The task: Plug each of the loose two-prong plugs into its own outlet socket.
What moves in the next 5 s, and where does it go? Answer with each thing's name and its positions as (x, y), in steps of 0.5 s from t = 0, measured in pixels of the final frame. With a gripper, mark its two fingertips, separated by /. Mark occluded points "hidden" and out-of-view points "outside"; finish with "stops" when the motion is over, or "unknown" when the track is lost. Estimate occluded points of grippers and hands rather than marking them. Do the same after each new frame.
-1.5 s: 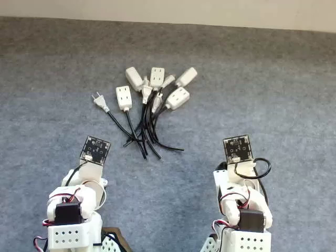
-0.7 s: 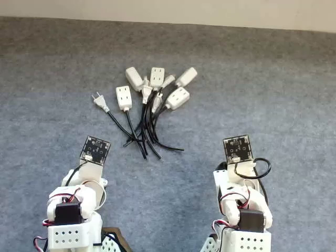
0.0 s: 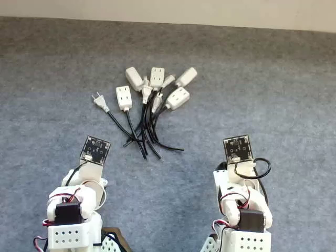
left gripper: (92, 191)/(97, 192) (92, 191)/(97, 192) (92, 191)/(97, 192) (93, 190)/(97, 192) (93, 189)/(97, 190) (93, 187)/(98, 188) (79, 175)/(83, 176) (66, 145)/(70, 146) (85, 125)/(91, 126) (105, 104)/(112, 105) (117, 93)/(127, 94)
right gripper: (228, 188)/(232, 188) (228, 188)/(232, 188) (228, 188)/(232, 188) (230, 189)/(235, 188) (237, 190)/(241, 190) (243, 191)/(247, 191) (250, 193)/(255, 193) (250, 193)/(255, 193) (249, 192)/(253, 193) stops

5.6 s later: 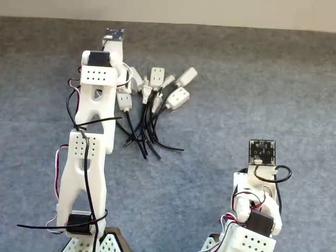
white outlet socket with black cord: (124, 100) (124, 100) (123, 100) (112, 89) hidden (125, 187) stops
left gripper: (111, 91)/(130, 93) (112, 100)/(136, 100) (116, 97)/(130, 98) (107, 85)/(120, 89) (121, 146)/(126, 158) (125, 180)/(128, 194) (127, 175)/(130, 196) (94, 114)/(113, 128) (92, 107)/(108, 116) (94, 103)/(103, 107) (139, 120)/(145, 126)

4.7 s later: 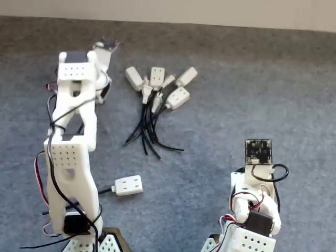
white two-prong plug with black cord: (94, 101) hidden (201, 185) (202, 185) (203, 185) (203, 185) (203, 185) (203, 185) (203, 185) (202, 185) (196, 181)
left gripper: (92, 98)/(100, 102) (170, 135)/(174, 143) (198, 173)/(200, 182) (194, 164)/(197, 177) (147, 110)/(158, 121) (73, 129)/(88, 132) (76, 158)/(90, 159) (82, 168)/(96, 169) (84, 169)/(97, 171) stops
right gripper: (243, 192)/(247, 192) (247, 193)/(252, 193) (258, 196)/(263, 197) (260, 197)/(264, 198) (253, 193)/(257, 194) (245, 192)/(249, 192) (232, 180)/(238, 179) (203, 190)/(214, 179) (198, 192)/(206, 180) (199, 190)/(202, 180) (194, 185)/(198, 177)

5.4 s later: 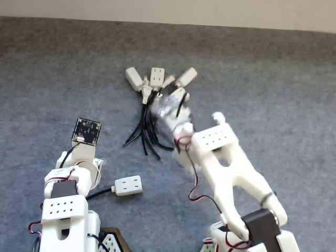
white two-prong plug with black cord: (188, 165) (184, 138) (175, 120) (146, 140) (149, 148) (156, 152) (175, 153) (161, 157) (147, 160) (137, 165) (135, 169)
left gripper: (86, 170)/(98, 172) (98, 149)/(122, 160) (108, 133)/(142, 151) (112, 131)/(146, 157) (113, 136)/(146, 155) (113, 135)/(148, 153) (102, 133)/(139, 143) outside outside outside outside
right gripper: (185, 168)/(192, 163) (180, 140)/(188, 136) (171, 122)/(180, 119) (143, 143)/(151, 138) (145, 151)/(153, 146) (153, 155)/(160, 150) (171, 155)/(179, 151) (157, 159)/(165, 154) (143, 163)/(150, 158) (133, 167)/(141, 162) (131, 171)/(138, 167)

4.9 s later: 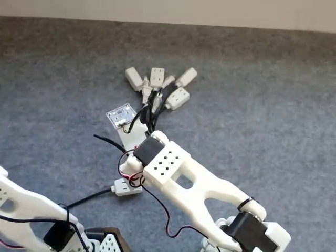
white two-prong plug with black cord: (134, 169) (135, 170) (133, 175) (134, 176) (136, 174) (137, 172) (136, 174) (135, 175) (134, 177) (134, 177) (137, 177)
right gripper: (131, 171)/(138, 166) (132, 172)/(139, 167) (130, 176)/(137, 172) (131, 178)/(138, 174) (132, 176)/(140, 172) (133, 174)/(141, 170) (132, 176)/(140, 172) (131, 177)/(139, 173) (130, 179)/(138, 174) (131, 179)/(138, 174) (133, 179)/(141, 174)

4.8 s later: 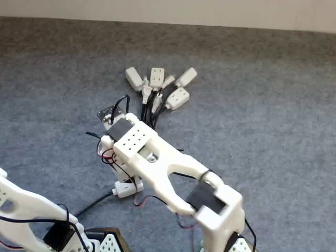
white outlet socket with black cord: (127, 187) (131, 188) (135, 188) (135, 188) (135, 188) (136, 191) (136, 185) (126, 158) (86, 112) (44, 76) (51, 83)
white two-prong plug with black cord: (135, 176) (139, 178) (142, 180) (142, 180) (142, 180) (148, 196) (150, 198) (147, 174) (115, 122) (70, 78) (72, 84)
left gripper: outside outside outside (6, 115)/(42, 123) (92, 129)/(117, 160) (118, 169)/(130, 192) (130, 179)/(136, 195) (122, 154)/(127, 166) (81, 109)/(90, 118) (38, 74)/(49, 81) (45, 80)/(56, 88)
right gripper: (132, 178)/(139, 174) (134, 180)/(144, 174) (132, 175)/(148, 166) (185, 135)/(208, 126) (204, 183)/(223, 178) (204, 187)/(222, 183) (204, 188)/(221, 184) (204, 188)/(221, 183) (204, 188)/(221, 183) (204, 190)/(221, 185) (203, 191)/(219, 185)

